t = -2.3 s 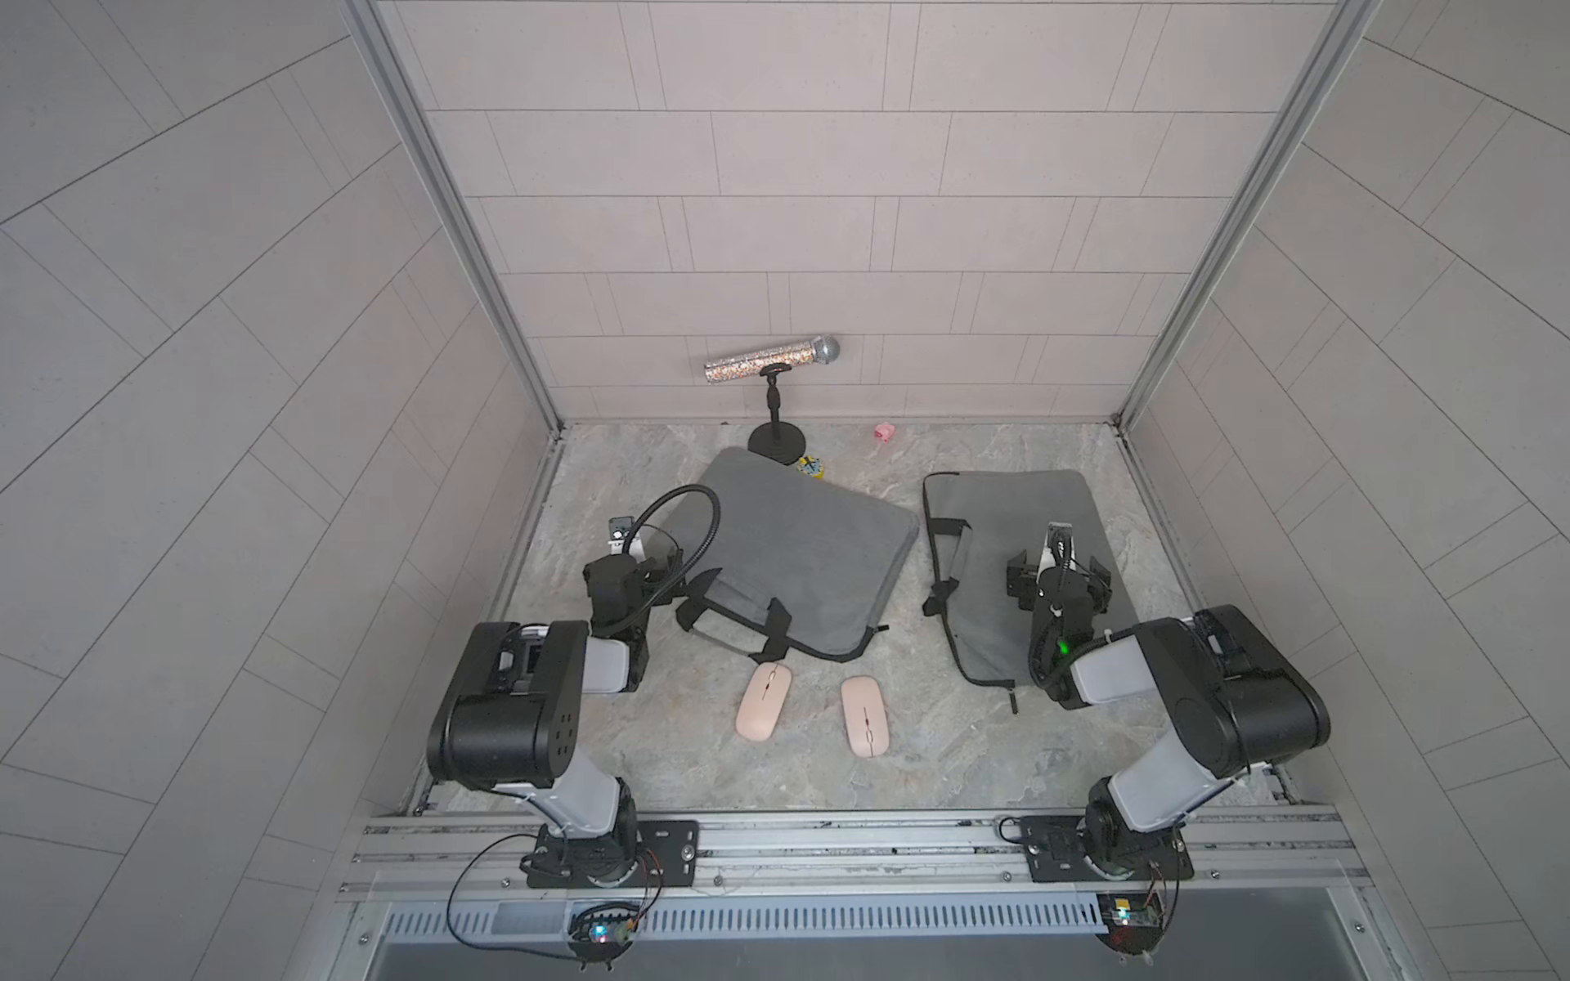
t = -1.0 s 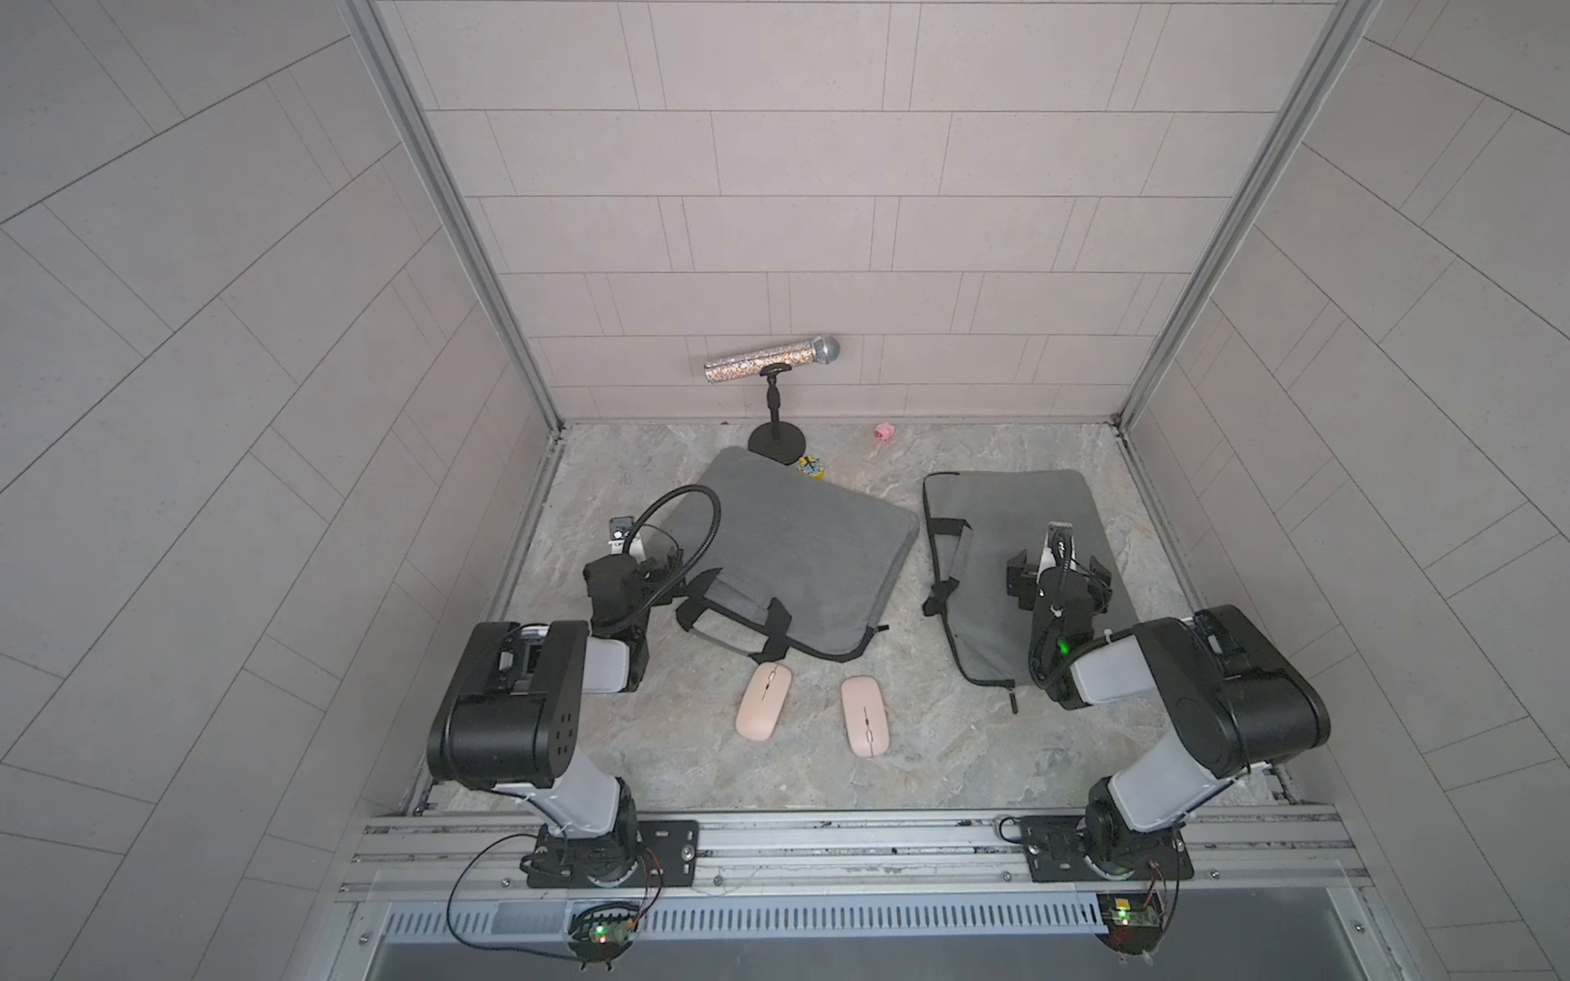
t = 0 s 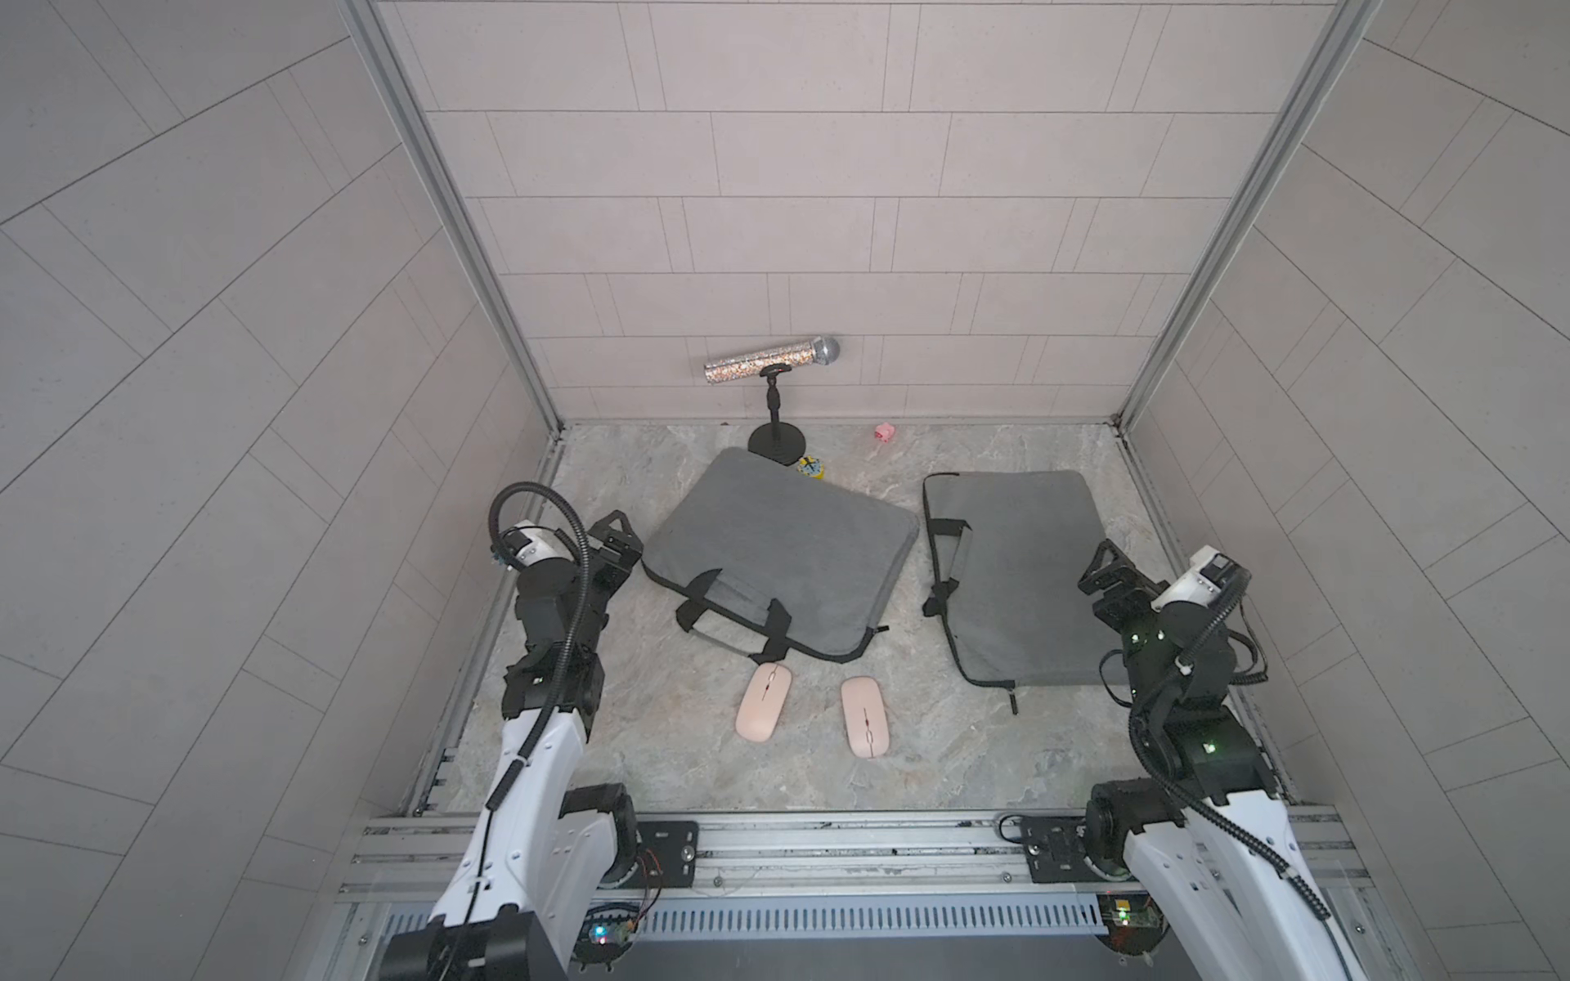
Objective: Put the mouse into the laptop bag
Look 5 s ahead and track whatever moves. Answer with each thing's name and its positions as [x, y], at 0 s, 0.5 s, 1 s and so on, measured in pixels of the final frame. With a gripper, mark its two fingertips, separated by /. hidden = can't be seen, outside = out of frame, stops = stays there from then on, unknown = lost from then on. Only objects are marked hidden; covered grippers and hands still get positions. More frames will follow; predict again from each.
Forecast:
grey laptop bag with black handles: [1020, 576] [1020, 576] [1020, 576] [1023, 574] [1025, 574] [989, 559] stops
grey laptop bag with black handles: [780, 552] [780, 552] [780, 552] [780, 552] [780, 552] [738, 552] stops
left gripper: [616, 513]/[640, 544] [756, 539]/[765, 573] [908, 586]/[908, 618] [952, 589]/[949, 613] [959, 594]/[957, 608] [952, 606]/[949, 620] [962, 610]/[957, 629] [944, 607]/[943, 628] [932, 608]/[930, 632] stops
right gripper: [1082, 581]/[1106, 542] [1036, 613]/[1050, 578] [1028, 660]/[1043, 630] [1033, 672]/[1048, 645] [1040, 657]/[1055, 633] [1040, 611]/[1057, 589] [1042, 643]/[1051, 619] [1029, 687]/[1034, 663] [1025, 700]/[1030, 674] [1016, 697]/[1023, 672] [1012, 692]/[1021, 670]

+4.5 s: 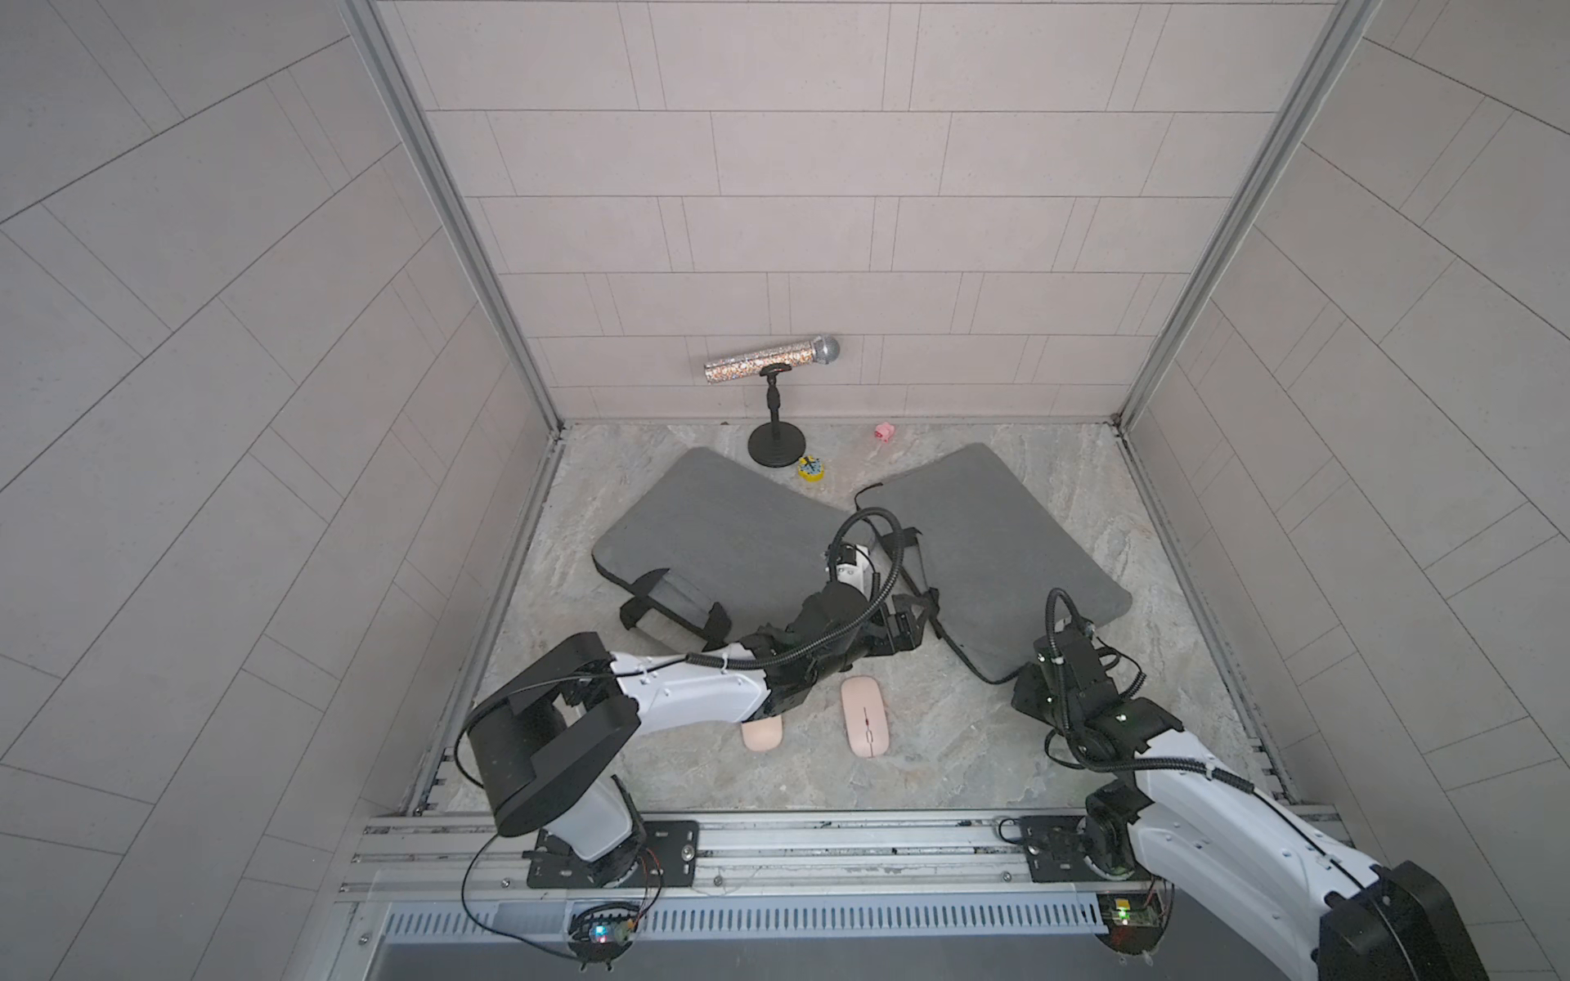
left gripper: [925, 608]/[922, 633] [925, 616]/[924, 639] [940, 610]/[939, 631] [942, 607]/[939, 624] [933, 610]/[931, 624] [936, 619]/[934, 641] [932, 609]/[930, 632] [927, 575]/[928, 591] [927, 557]/[928, 570] [920, 576]/[919, 594] [904, 594]/[903, 615]
right gripper: [1016, 697]/[1023, 672] [1012, 692]/[1021, 670] [1009, 692]/[1019, 670] [1004, 694]/[1013, 671] [985, 700]/[991, 677] [998, 693]/[1004, 675] [1029, 687]/[1034, 672] [1034, 688]/[1041, 674] [1025, 688]/[1032, 672] [1006, 684]/[1013, 668] [1025, 673]/[1033, 660]

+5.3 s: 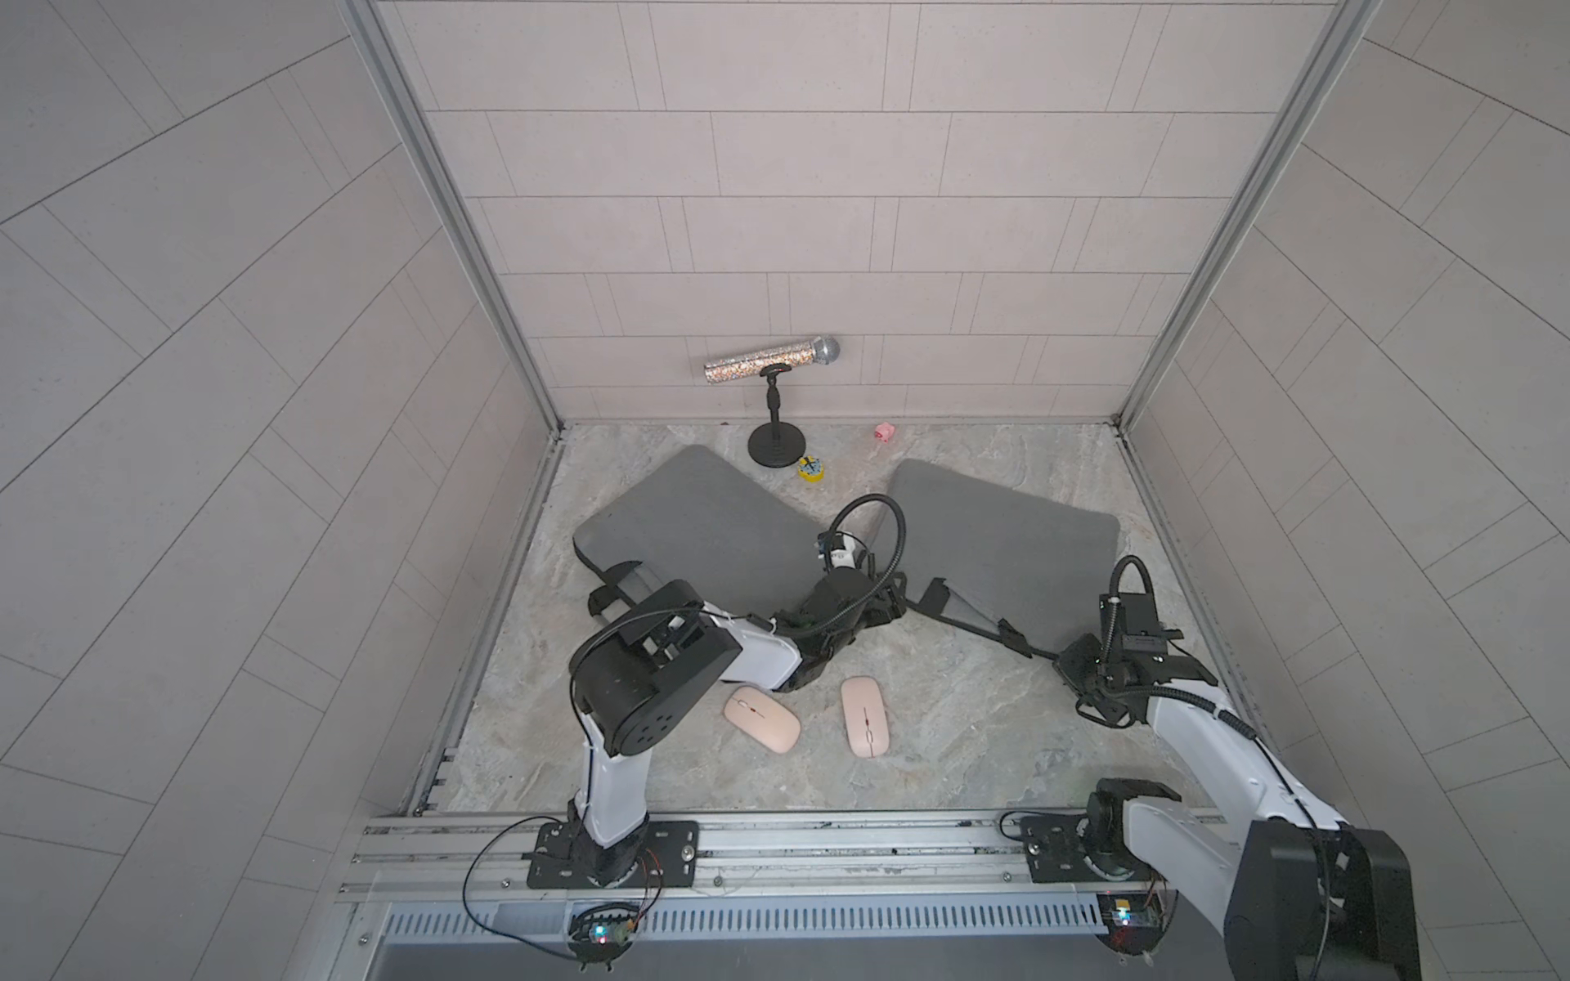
grey laptop bag with black handles: [996, 557] [998, 557] [1011, 564] [1014, 565] [1017, 566] [1019, 567] [1022, 569] [986, 558] [966, 543] stops
left gripper: [903, 586]/[903, 606] [898, 567]/[898, 586] [900, 581]/[900, 601] [898, 568]/[899, 589] [896, 554]/[898, 576] [912, 553]/[915, 574] [910, 556]/[913, 576] [899, 587]/[899, 606] [914, 607]/[913, 628] stops
right gripper: [1055, 665]/[1062, 652] [1055, 665]/[1062, 652] [996, 655]/[1006, 638] [1018, 657]/[1028, 641] [1041, 659]/[1050, 644] [1034, 662]/[1043, 647] [990, 672]/[998, 656] [988, 663]/[996, 645] [999, 640]/[1009, 621] [990, 657]/[1000, 640] [974, 679]/[981, 662]

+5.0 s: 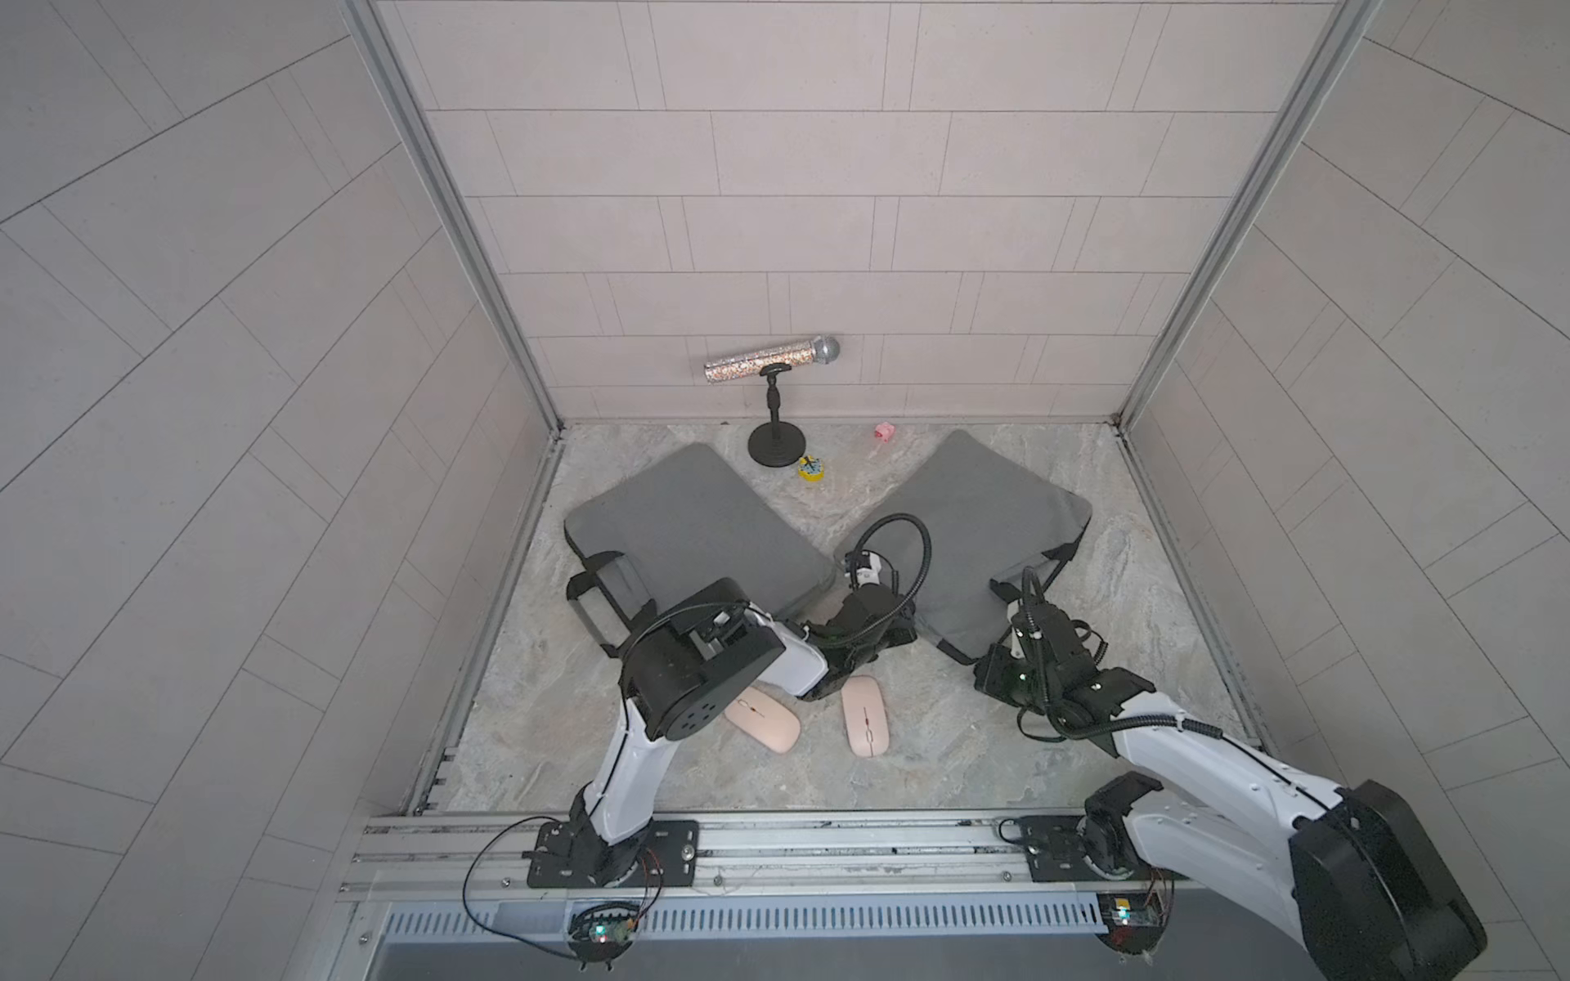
left gripper: [913, 616]/[913, 635] [915, 626]/[914, 645] [912, 637]/[910, 657] [912, 634]/[909, 656] [921, 638]/[916, 662] [939, 638]/[932, 662] [942, 641]/[934, 666] [947, 650]/[939, 677] [864, 632]/[866, 657] [781, 614]/[793, 637] [734, 601]/[751, 624]
right gripper: [974, 679]/[981, 662] [955, 682]/[962, 665] [947, 684]/[954, 667] [950, 683]/[957, 666] [968, 679]/[975, 662] [982, 679]/[990, 661] [969, 678]/[976, 659] [949, 667]/[957, 650] [907, 706]/[914, 678] [865, 744]/[872, 706] [844, 761]/[851, 718]

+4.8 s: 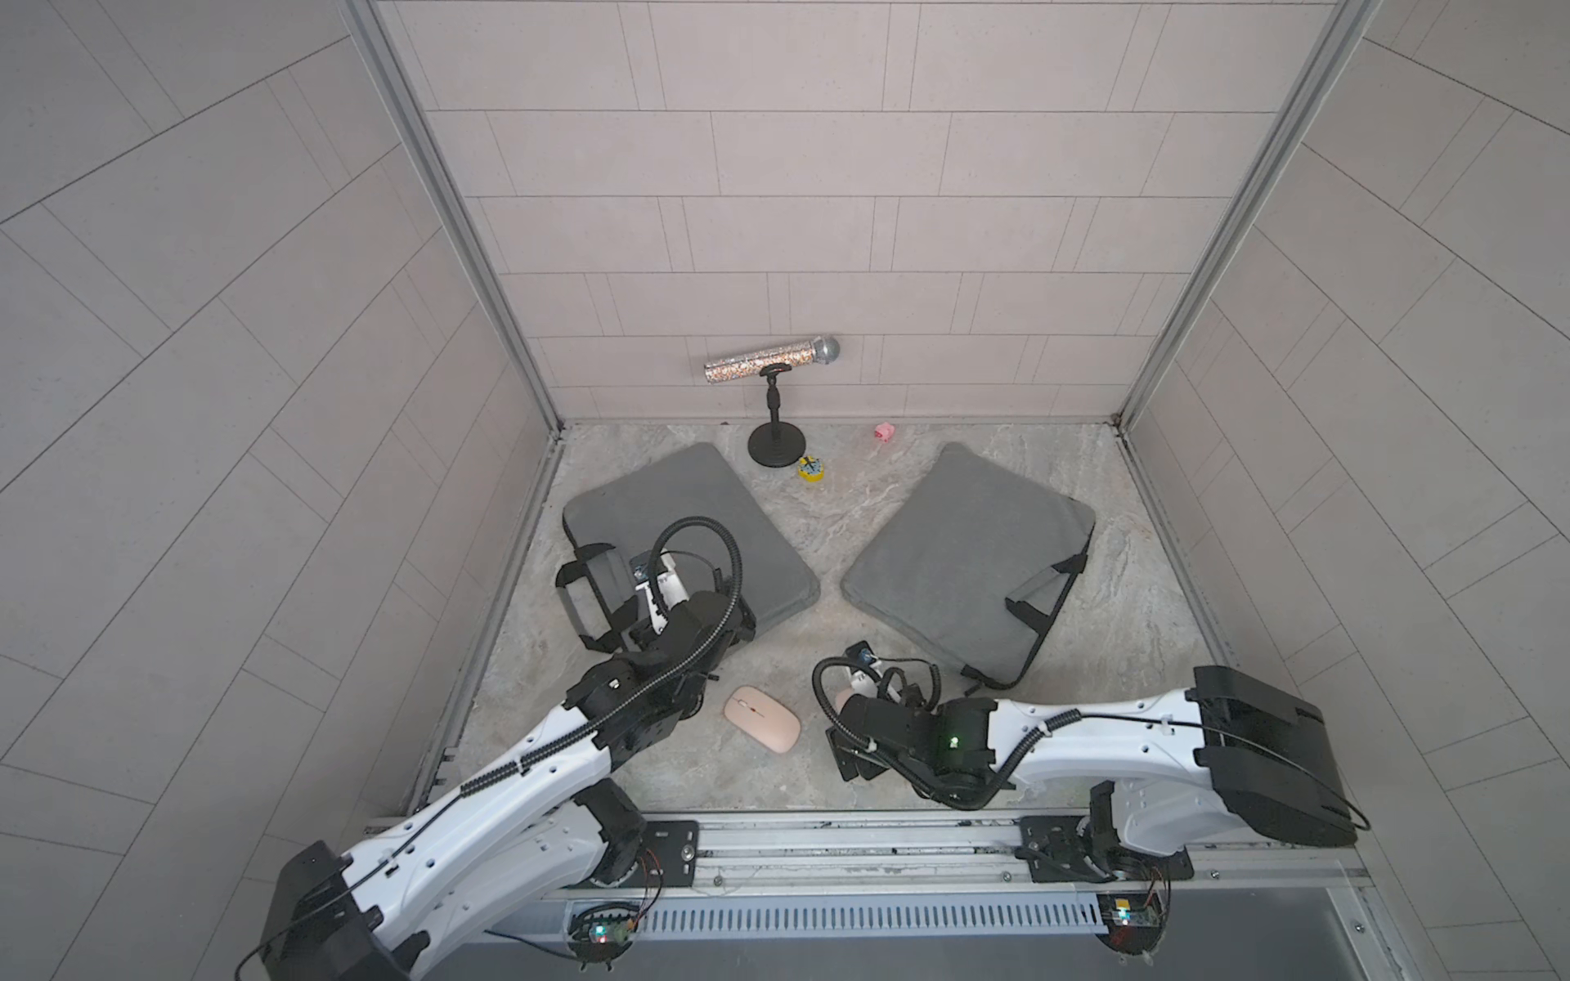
left gripper: [731, 603]/[748, 625] [740, 598]/[756, 621] [749, 593]/[764, 617] [769, 587]/[782, 613] [838, 580]/[840, 613] [971, 592]/[963, 627] [1046, 580]/[1032, 610] [1073, 570]/[1060, 600] [1078, 584]/[1066, 605] [1049, 588]/[1037, 608] [1024, 608]/[1012, 627]
right gripper: [839, 768]/[846, 723] [851, 752]/[857, 709] [864, 736]/[867, 694] [902, 712]/[907, 671] [1044, 654]/[1063, 619] [1086, 668]/[1110, 636] [1081, 670]/[1106, 638] [1079, 670]/[1104, 638] [1079, 670]/[1104, 638] [1077, 665]/[1102, 635] [1070, 642]/[1092, 617]

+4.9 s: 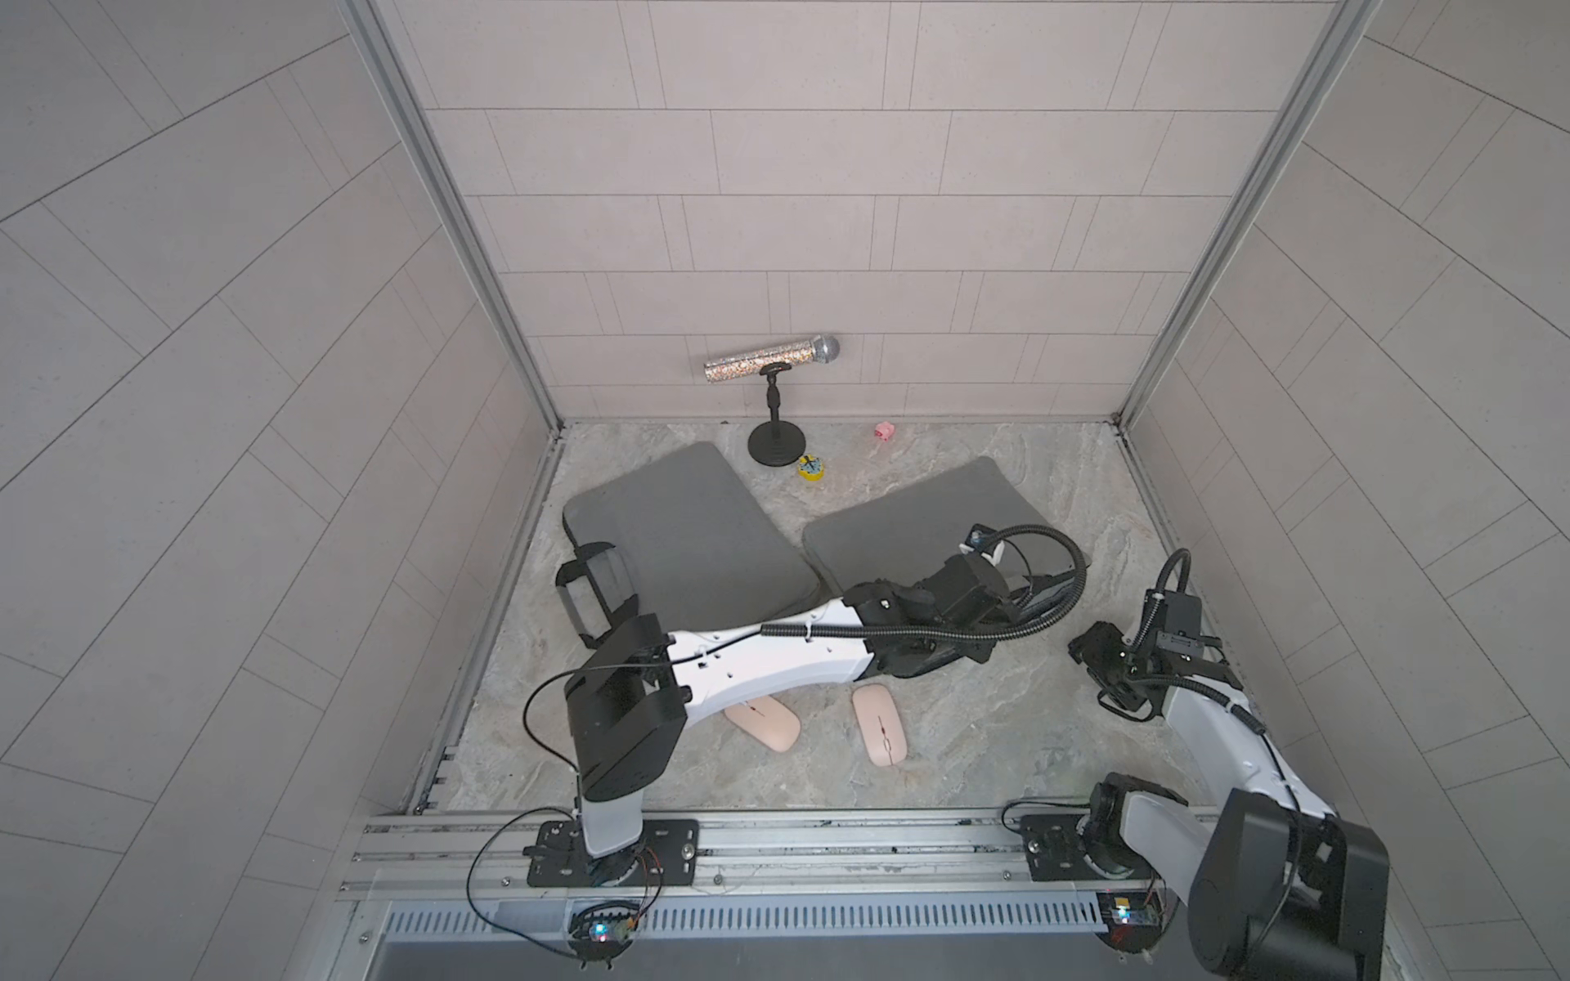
pink computer mouse: [878, 726] [878, 726] [878, 726] [878, 726] [877, 725] [873, 725] [866, 728] [932, 685] [1018, 647] [1041, 636] [1030, 625]
left gripper: [1028, 603]/[1016, 623] [1015, 622]/[1004, 640] [975, 610]/[967, 630] [929, 579]/[924, 604] [918, 564]/[914, 590] [910, 554]/[908, 579] [910, 554]/[908, 579] [909, 554]/[906, 579] [908, 557]/[902, 582] [926, 565]/[918, 590] [941, 569]/[932, 592]
right gripper: [1070, 650]/[1094, 625] [1071, 622]/[1086, 594] [1026, 640]/[1034, 608] [946, 702]/[947, 667] [894, 755]/[885, 717] [869, 767]/[864, 723] [845, 756]/[854, 714] [914, 708]/[937, 679] [1003, 662]/[1026, 637] [1030, 637]/[1045, 608] [1020, 617]/[1035, 588]

